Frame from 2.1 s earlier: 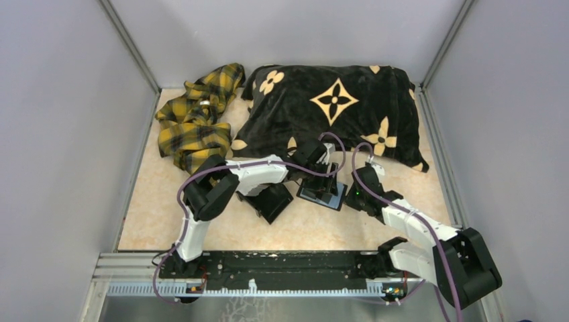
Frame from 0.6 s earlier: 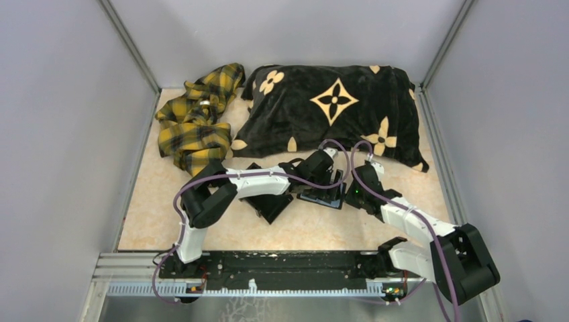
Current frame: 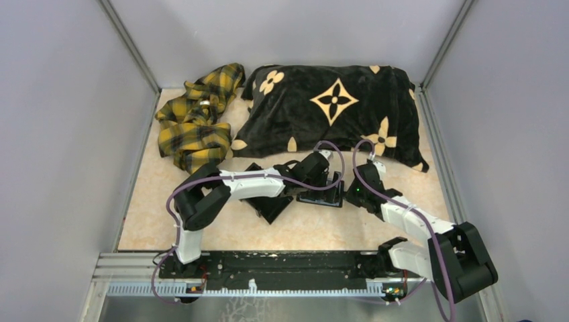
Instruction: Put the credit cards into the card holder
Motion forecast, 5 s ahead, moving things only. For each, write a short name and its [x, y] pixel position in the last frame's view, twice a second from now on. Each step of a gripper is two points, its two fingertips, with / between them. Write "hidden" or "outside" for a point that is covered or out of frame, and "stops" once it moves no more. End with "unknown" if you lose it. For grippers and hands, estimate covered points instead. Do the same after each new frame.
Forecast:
robot's left gripper: [316, 194]/[337, 199] [307, 196]/[328, 199] [310, 197]/[330, 200] [317, 197]/[335, 202] [308, 192]/[328, 196] [306, 188]/[325, 192] [301, 185]/[306, 186] [304, 186]/[304, 186] [312, 190]/[312, 190] stops
robot's right gripper: [346, 195]/[346, 195] [347, 195]/[347, 195] [348, 197]/[349, 197] [336, 194]/[340, 195] [332, 187]/[335, 188] [331, 187]/[333, 188] [333, 192]/[333, 192] stops

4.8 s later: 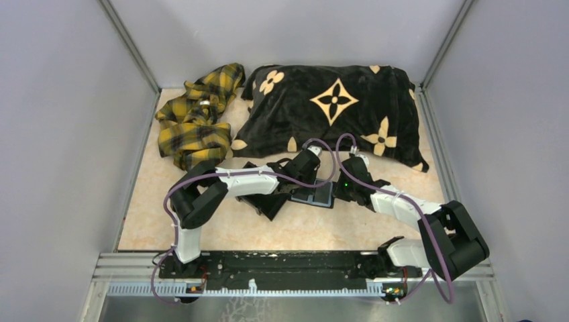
gold credit card with black stripe: hidden hidden hidden hidden [252, 178] [252, 178] [252, 178] [252, 178] [252, 179] [255, 177] [265, 177]
robot's left gripper: [314, 190]/[314, 190] [314, 189]/[315, 190] [314, 180]/[317, 180] [270, 162]/[289, 161] [238, 191]/[256, 181] [230, 200]/[246, 189] [228, 205]/[244, 193] [228, 208]/[244, 197] [230, 203]/[246, 192] [229, 197]/[244, 187] [242, 170]/[259, 163]
robot's right gripper: [332, 192]/[332, 192] [333, 192]/[333, 192] [333, 188]/[334, 188] [314, 164]/[320, 164] [264, 166]/[273, 162] [250, 178]/[258, 173] [246, 182]/[254, 177] [245, 182]/[248, 179] [246, 180]/[247, 179] [251, 172]/[251, 172] [263, 167]/[263, 167]

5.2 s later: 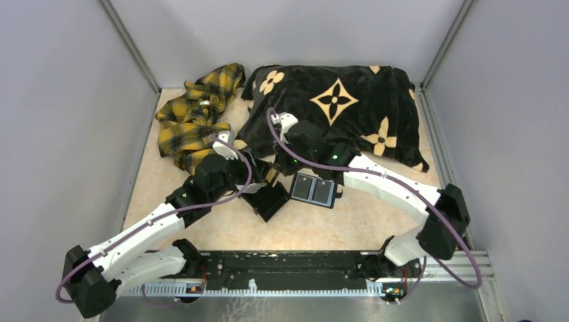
gold credit card with black stripe: [272, 177] [287, 190] [287, 194] [288, 194] [291, 188] [295, 183] [299, 181] [318, 177] [338, 191] stops
robot's left gripper: [253, 164]/[271, 163] [277, 174]/[289, 185] [285, 188]/[287, 192] [288, 192]/[288, 192] [291, 185]/[291, 185] [294, 181]/[294, 181] [295, 181]/[297, 181] [294, 177]/[302, 176] [303, 183]/[313, 184] stops
robot's right gripper: [274, 165]/[274, 165] [291, 181]/[291, 181] [290, 183]/[290, 183] [293, 183]/[299, 180] [300, 188]/[309, 186] [298, 183]/[303, 182] [298, 183]/[298, 183] [324, 178]/[324, 178] [341, 193]/[341, 193] stops

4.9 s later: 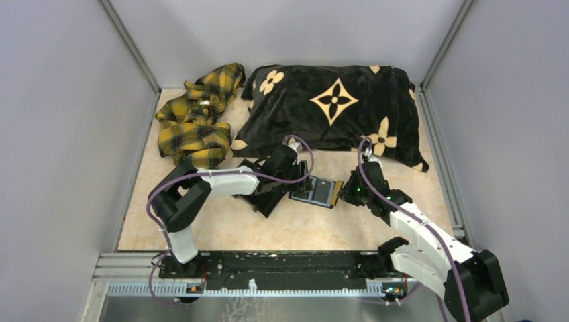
gold credit card with black stripe: [338, 194] [336, 195] [334, 192] [331, 189] [327, 189] [313, 182] [308, 182] [314, 185] [321, 188] stops
robot's left gripper: [302, 187]/[312, 187] [302, 187]/[313, 188] [304, 188]/[313, 188] [310, 191]/[315, 191] [300, 192]/[306, 191] [291, 189]/[297, 188] [282, 183]/[288, 182] [288, 189]/[295, 188] [292, 191]/[298, 191] stops
robot's right gripper: [339, 193]/[339, 193] [338, 195]/[338, 195] [336, 194]/[336, 194] [333, 190]/[333, 190] [329, 189]/[329, 189] [319, 181]/[319, 181] [309, 183]/[309, 183] [314, 187]/[314, 187] [326, 189]/[326, 189] stops

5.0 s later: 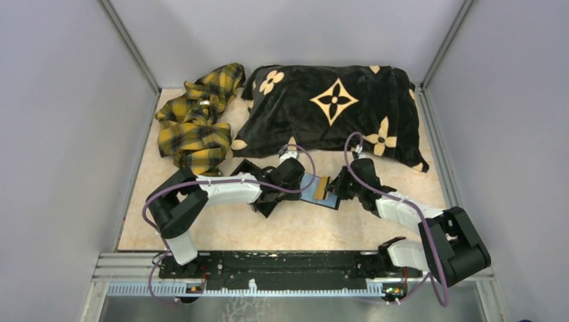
black card holder with blue sleeves: [319, 191] [319, 191] [319, 191] [319, 191] [320, 191] [323, 192] [325, 193] [328, 194] stops
robot's right gripper: [326, 188]/[326, 188] [320, 193]/[320, 193] [320, 193]/[320, 193] [321, 191]/[321, 191] [317, 189]/[317, 189] [315, 188]/[322, 191] [319, 189]/[328, 193] [319, 188]/[329, 192] [318, 188]/[330, 191] stops

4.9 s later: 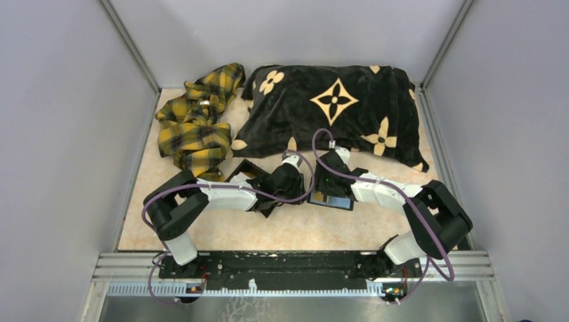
robot's left gripper: [302, 195]/[307, 196] [301, 195]/[306, 196] [302, 195]/[306, 196] [303, 195]/[307, 196] [303, 195]/[307, 196] [291, 194]/[305, 195] [279, 171]/[296, 170] [239, 195]/[255, 188] [231, 201]/[243, 193] [228, 204]/[240, 197] [228, 206]/[239, 198]
robot's right gripper: [313, 188]/[328, 191] [314, 187]/[329, 190] [316, 190]/[330, 193] [313, 189]/[327, 192] [313, 189]/[327, 192] [317, 186]/[332, 188] [306, 166]/[321, 165] [254, 163]/[266, 157] [242, 175]/[252, 169] [239, 180]/[248, 174] [236, 180]/[245, 175]

